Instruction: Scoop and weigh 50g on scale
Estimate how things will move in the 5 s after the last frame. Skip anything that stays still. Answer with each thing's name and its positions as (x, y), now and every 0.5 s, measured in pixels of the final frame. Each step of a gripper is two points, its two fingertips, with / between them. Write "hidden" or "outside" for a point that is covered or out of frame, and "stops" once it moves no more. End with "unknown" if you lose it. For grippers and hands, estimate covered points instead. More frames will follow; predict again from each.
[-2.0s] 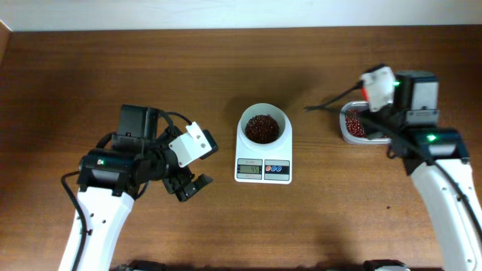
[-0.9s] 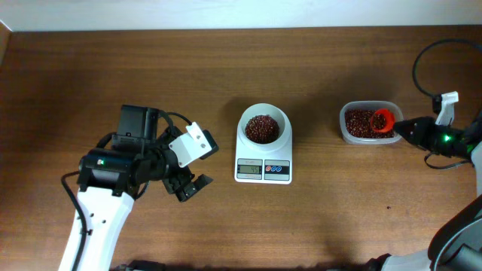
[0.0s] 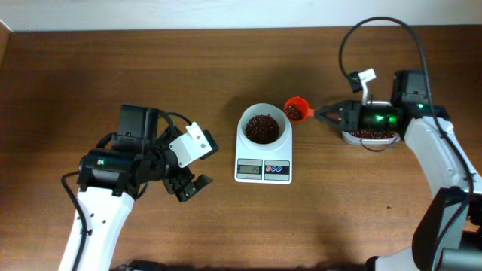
red measuring scoop: (309, 112) (284, 110) (287, 108) (285, 106) (286, 106) (286, 105) (287, 105) (287, 105) (289, 104) (289, 104) (313, 106)
robot's right gripper: (316, 115)/(316, 115) (288, 113)/(288, 113) (291, 110)/(291, 110) (289, 108)/(289, 108) (290, 109)/(290, 109) (289, 108)/(290, 108) (289, 108)/(289, 108) (291, 108)/(291, 108) (293, 107)/(293, 107) (293, 107)/(293, 107) (298, 105)/(298, 105)

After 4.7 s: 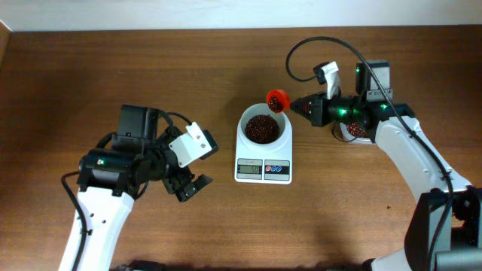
red measuring scoop: (289, 104) (329, 107) (368, 110) (397, 113) (394, 114) (370, 136) (345, 177) (342, 183) (345, 191) stops
robot's right gripper: (293, 107)/(293, 107) (318, 98)/(318, 98) (367, 111)/(367, 111) (393, 113)/(393, 113) (396, 119)/(397, 119) (380, 142)/(380, 142) (342, 177)/(342, 177) (345, 184)/(358, 191) (367, 165)/(391, 186) (345, 165)/(370, 173) (337, 178)/(369, 161)

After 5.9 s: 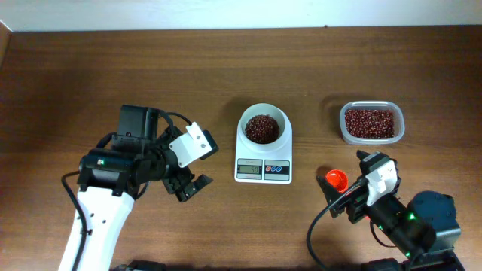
robot's right gripper: (318, 176)/(355, 153) (335, 181)/(375, 170) (345, 187)/(386, 183) (335, 169)/(374, 163) (333, 167)/(372, 161) (347, 164)/(387, 162) (347, 165)/(387, 162) (354, 163)/(395, 163) stops

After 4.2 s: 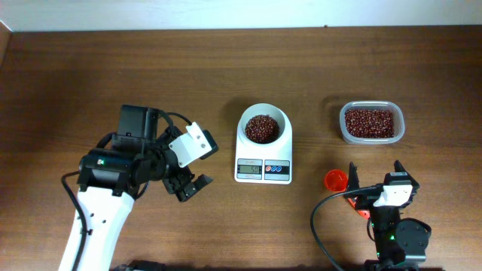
robot's left gripper: (191, 146)/(211, 181) (191, 146)/(211, 181) (191, 146)/(211, 181) (191, 146)/(211, 181) (161, 150)/(196, 179) (148, 161)/(189, 170) (145, 162)/(185, 167) stops

